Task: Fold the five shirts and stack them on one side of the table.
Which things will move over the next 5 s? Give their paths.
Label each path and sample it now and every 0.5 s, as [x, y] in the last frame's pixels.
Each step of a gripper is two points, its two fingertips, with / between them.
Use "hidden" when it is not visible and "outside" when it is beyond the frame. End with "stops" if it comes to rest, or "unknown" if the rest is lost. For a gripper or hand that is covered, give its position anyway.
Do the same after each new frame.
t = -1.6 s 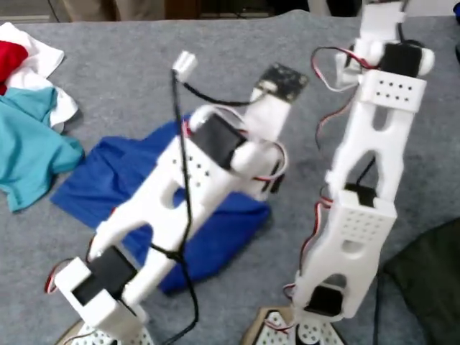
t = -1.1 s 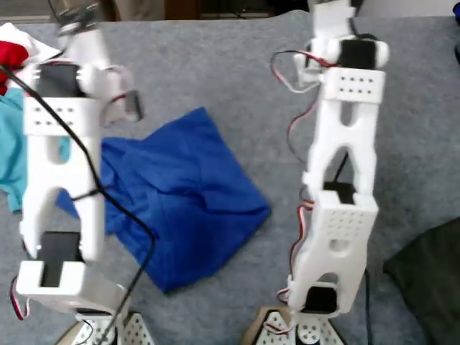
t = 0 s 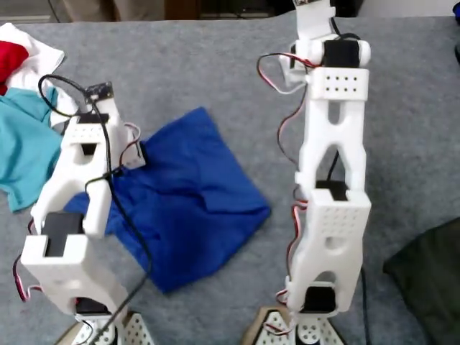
blue T-shirt: [170, 197] [169, 199] [169, 202] [170, 202] [175, 200] [177, 200] [178, 200] [178, 200] [189, 198] [209, 204] [214, 204]
left gripper: [117, 162]/[134, 160] [159, 158]/[171, 157] [201, 154]/[208, 154] [245, 158]/[250, 159] [293, 175]/[300, 176] [173, 130]/[201, 119] [115, 120]/[143, 108] [115, 140]/[127, 134] [152, 128]/[158, 125] [236, 137]/[241, 137] [281, 151]/[305, 151]
right gripper: [310, 88]/[297, 87] [350, 88]/[337, 86] [391, 88]/[378, 84] [415, 88]/[402, 83] outside [459, 91]/[448, 84] [457, 91]/[446, 84] [454, 91]/[441, 84] [454, 91]/[441, 84] [454, 91]/[441, 84] outside

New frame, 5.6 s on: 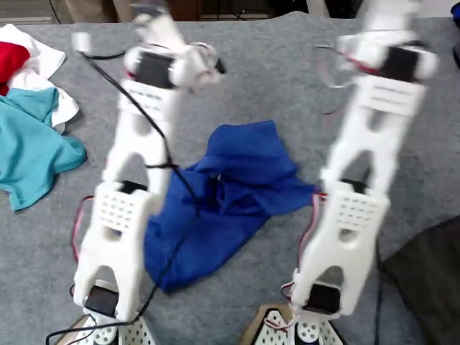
left gripper: [185, 91]/[223, 72] [156, 124]/[194, 107] [127, 156]/[165, 143] [132, 169]/[167, 156] [153, 169]/[186, 157] [155, 174]/[185, 162] [158, 173]/[188, 160] [158, 175]/[183, 165] [159, 177]/[172, 173] [163, 182]/[175, 178] [164, 172]/[173, 169]
right gripper: [367, 81]/[346, 77] [329, 100]/[307, 97] [290, 118]/[268, 117] [274, 126]/[259, 125] [279, 121]/[273, 121] [287, 114]/[282, 114] [287, 114]/[282, 114] [287, 114]/[282, 114] [287, 114]/[282, 114] [289, 113]/[284, 113] [291, 112]/[285, 112]

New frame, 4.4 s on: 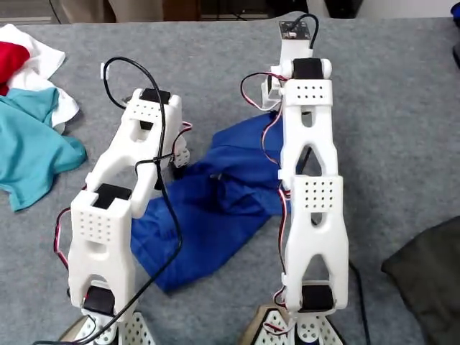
blue T-shirt: [218, 201] [218, 200] [219, 199] [216, 151] [239, 88] [244, 142] [235, 166] [232, 175] [230, 180] stops
left gripper: [162, 184]/[175, 180] [164, 174]/[173, 171] [165, 164]/[171, 161] [161, 89]/[167, 86] [115, 19]/[122, 16] [109, 100]/[115, 96] [155, 178]/[159, 170] [172, 154]/[187, 143] [182, 105]/[211, 90] [180, 128]/[202, 116] [189, 136]/[207, 127]
right gripper: [289, 113]/[284, 113] [290, 112]/[285, 112] [292, 112]/[287, 112] [308, 78]/[303, 77] [345, 3]/[339, 2] [348, 6]/[342, 4] [334, 44]/[328, 42] [349, 74]/[344, 71] [373, 101]/[368, 98] [351, 101]/[346, 99] [350, 101]/[345, 98]

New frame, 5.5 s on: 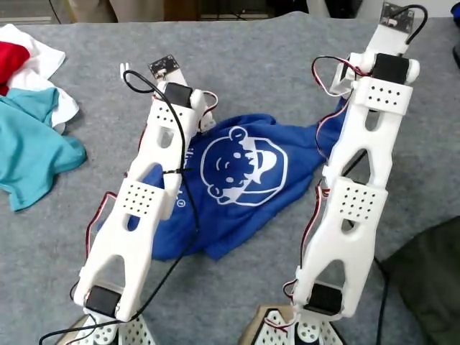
blue T-shirt: [229, 180] [228, 179] [225, 167] [226, 145] [232, 121] [236, 146] [237, 144] [239, 144] [242, 154] [245, 170] [246, 180]
left gripper: [194, 134]/[200, 132] [187, 123]/[192, 120] [168, 86]/[173, 82] [105, 75]/[109, 71] [18, 90]/[18, 86] [24, 74]/[28, 70] [67, 90]/[71, 85] [90, 103]/[94, 98] [103, 113]/[108, 109] [115, 130]/[120, 127] [122, 157]/[127, 155]
right gripper: [350, 101]/[345, 98] [347, 99]/[342, 97] [335, 80]/[330, 77] [365, 46]/[359, 44] [426, 13]/[419, 10] [421, 4]/[414, 2] [356, 1]/[350, 0] [329, 5]/[323, 4] [327, 27]/[322, 26] [341, 64]/[336, 62] [355, 97]/[350, 95]

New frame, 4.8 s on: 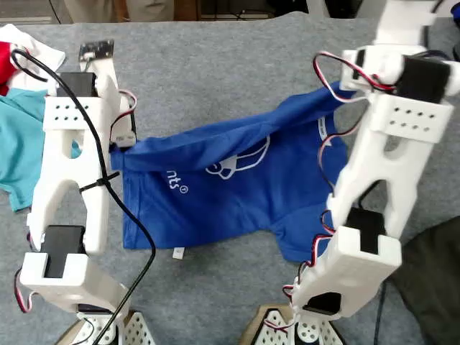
blue T-shirt: [246, 178] [247, 183] [249, 187] [250, 187] [251, 187] [252, 188] stops
left gripper: [118, 149]/[123, 147] [129, 168]/[134, 168] [138, 186]/[143, 186] [137, 205]/[142, 205] [135, 218]/[140, 218] [134, 223]/[139, 224] [134, 224]/[139, 224] [131, 216]/[144, 215] [132, 205]/[150, 202] [142, 185]/[161, 177] [144, 183]/[162, 174]
right gripper: [353, 85]/[348, 83] [358, 116]/[353, 114] [360, 146]/[355, 144] [351, 167]/[346, 165] [364, 177]/[359, 175] [364, 195]/[359, 192] [355, 218]/[350, 215] [359, 223]/[352, 220] [357, 225]/[346, 222] [327, 212]/[310, 214] [316, 213]/[296, 218]

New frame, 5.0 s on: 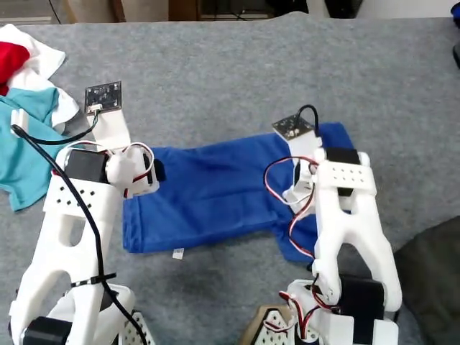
blue T-shirt: [250, 190] [250, 190] [250, 190] [250, 190] [250, 190] [250, 190] [250, 191] [249, 192] [249, 193] [248, 193] [244, 180]
left gripper: [144, 183]/[162, 174] [144, 183]/[162, 174] [144, 184]/[163, 175] [144, 185]/[163, 176] [144, 185]/[163, 176] [144, 185]/[163, 176] [146, 180]/[165, 171] [149, 172]/[167, 163] [152, 172]/[170, 165] [146, 176]/[156, 174] [144, 154]/[152, 151]
right gripper: [316, 213]/[296, 218] [315, 218]/[295, 223] [313, 217]/[300, 220] [311, 215]/[305, 217] [314, 214]/[308, 216] [317, 213]/[311, 214] [319, 208]/[311, 210] [322, 202]/[308, 205] [324, 193]/[305, 197] [318, 167]/[305, 170] [318, 143]/[312, 143]

